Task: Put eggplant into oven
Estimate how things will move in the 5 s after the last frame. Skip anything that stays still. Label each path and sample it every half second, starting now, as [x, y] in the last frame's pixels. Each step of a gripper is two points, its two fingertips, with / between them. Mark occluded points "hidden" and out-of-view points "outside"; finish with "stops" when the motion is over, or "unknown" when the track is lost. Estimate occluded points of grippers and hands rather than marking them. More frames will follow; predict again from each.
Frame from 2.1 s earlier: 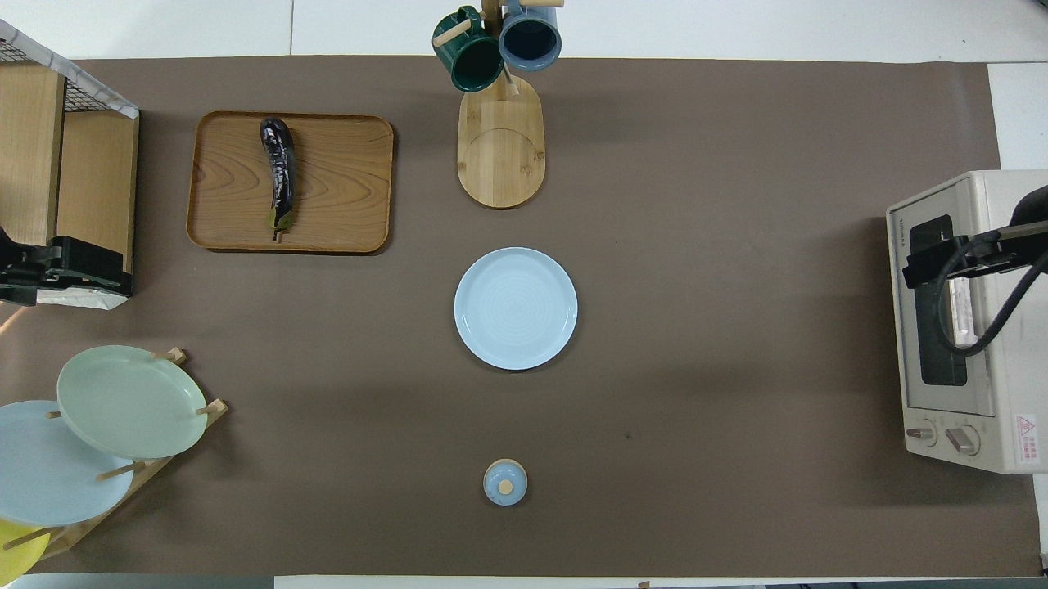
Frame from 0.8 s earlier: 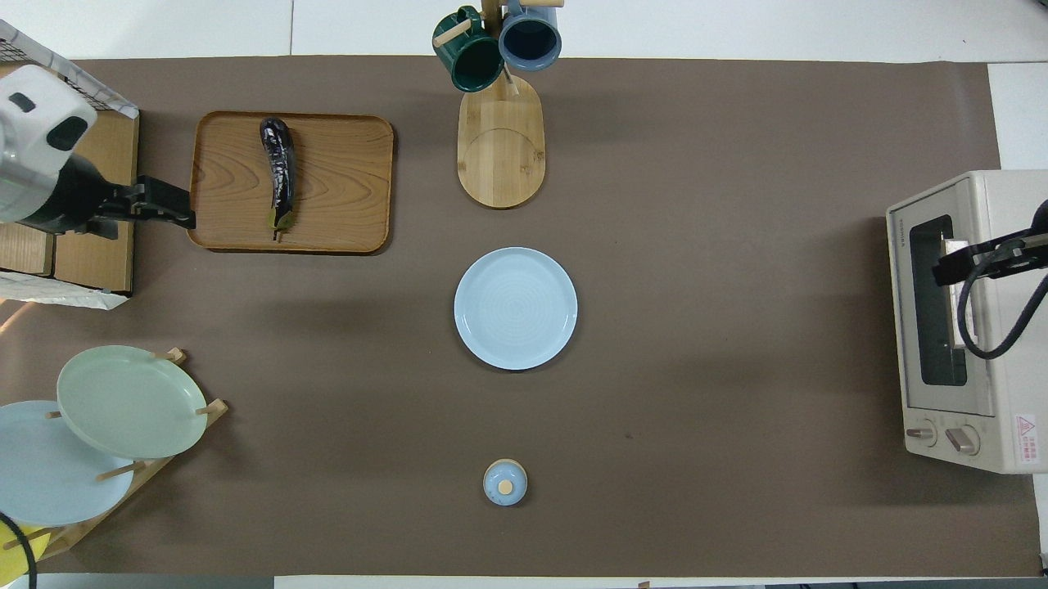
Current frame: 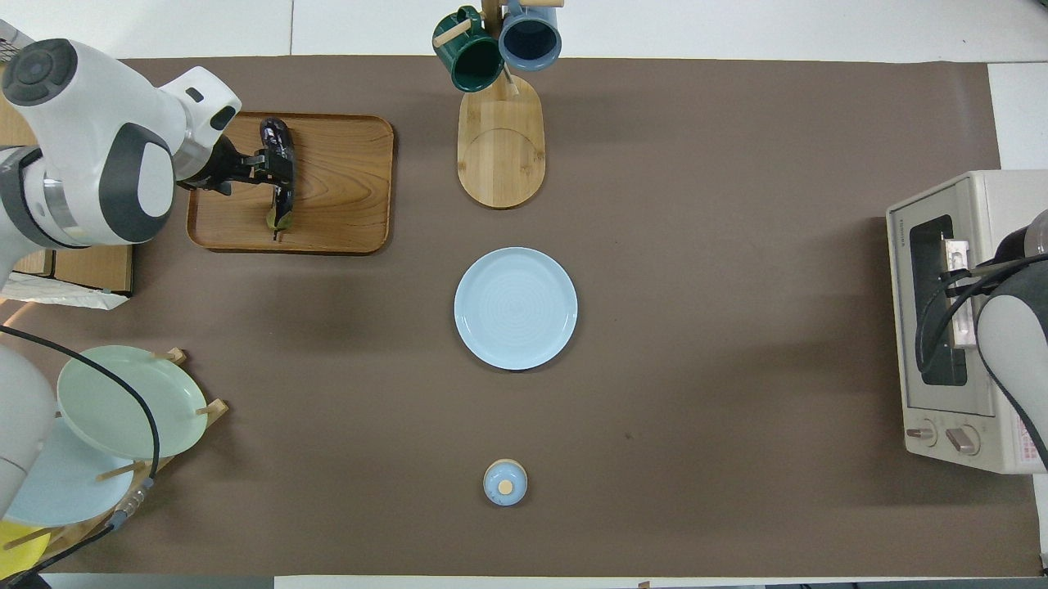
dark purple eggplant: [280, 177] [280, 177] [280, 177] [279, 176] [275, 171] [350, 205] [462, 267] [516, 304] stops
oven door with glass window: [940, 299] [940, 299] [931, 299] [892, 300] [857, 306] stops
robot's left gripper: [284, 180]/[228, 185] [304, 181]/[249, 182] [305, 195]/[261, 194] [299, 192]/[266, 192] [287, 186]/[271, 186] [349, 214]/[331, 217] [499, 286]/[481, 288] [529, 315]/[511, 316] [534, 313]/[500, 316] [426, 260]/[363, 270] [223, 232]/[152, 239]
robot's right gripper: [965, 287]/[964, 287] [955, 289]/[954, 289] [942, 289]/[942, 289] [849, 293]/[848, 293] [792, 297]/[791, 297] [782, 295]/[782, 296] [771, 285]/[757, 289] [793, 279]/[733, 289] [746, 276]/[685, 285] [661, 286]/[600, 296] [518, 297]/[454, 307]

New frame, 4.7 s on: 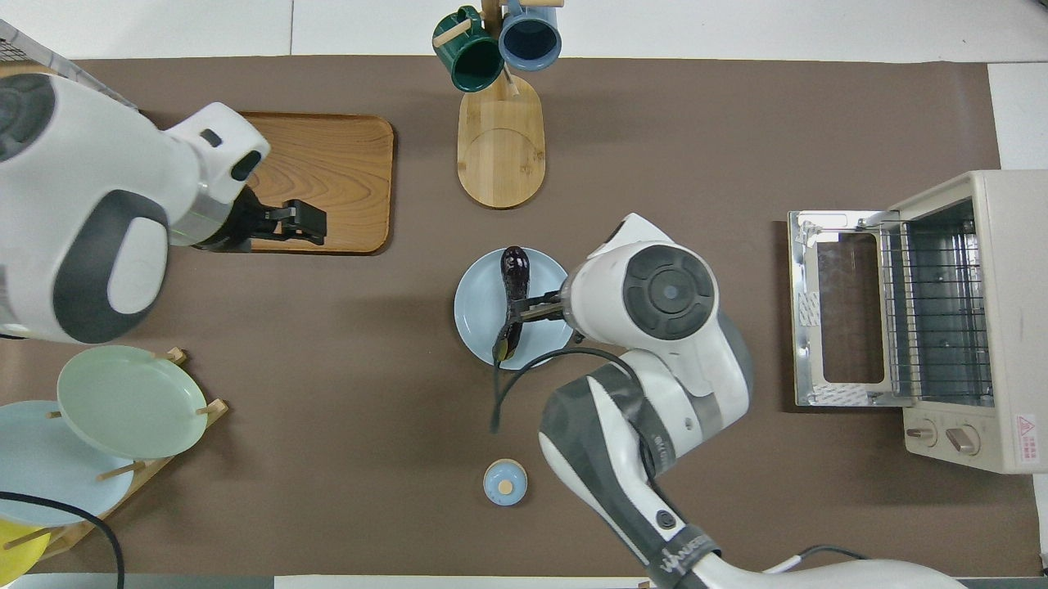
dark purple eggplant: [513, 304] [513, 304] [513, 304] [523, 299] [602, 268] [797, 260] hidden hidden [942, 298] hidden [933, 309]
light blue plate: [516, 308] [516, 308] [516, 308] [524, 303] [587, 273] [780, 276] hidden hidden [935, 299] hidden [932, 306]
robot's left gripper: [317, 233]/[249, 241] [188, 249]/[113, 256] [166, 288]/[84, 291] [139, 277]/[50, 275] [148, 273]/[61, 270] [142, 271]/[55, 269] stops
robot's right gripper: [602, 296]/[540, 307] [490, 285]/[430, 296] [478, 289]/[436, 296] [464, 300]/[457, 301] [524, 279]/[522, 279] [701, 283]/[699, 284] [818, 314]/[816, 314] [896, 313]/[895, 313] [891, 323]/[878, 328] [843, 299]/[821, 309] [759, 304]/[758, 304]

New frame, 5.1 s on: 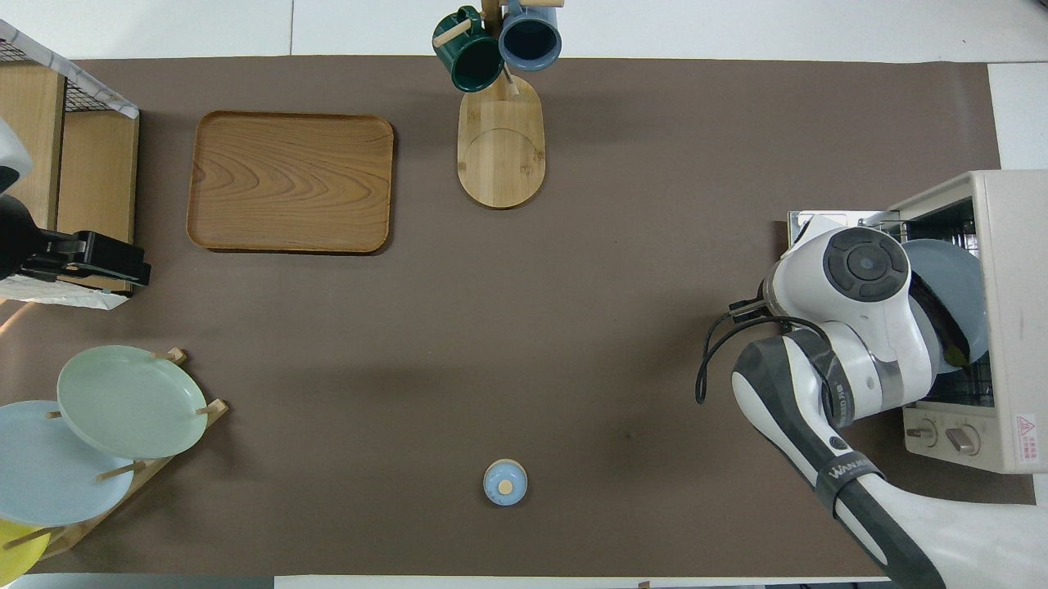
oven door with glass window: [850, 308] [850, 308] [850, 308] [887, 304] [926, 300] [938, 299] stops
robot's right gripper: [763, 306]/[763, 306] [765, 315]/[764, 315] [783, 313]/[783, 313] [795, 307]/[794, 307] [887, 282]/[886, 282] [942, 282]/[941, 282] [968, 285]/[954, 292] [1012, 274]/[934, 294] [995, 277]/[911, 298] [1000, 271]/[916, 291] [1006, 271]/[919, 287]

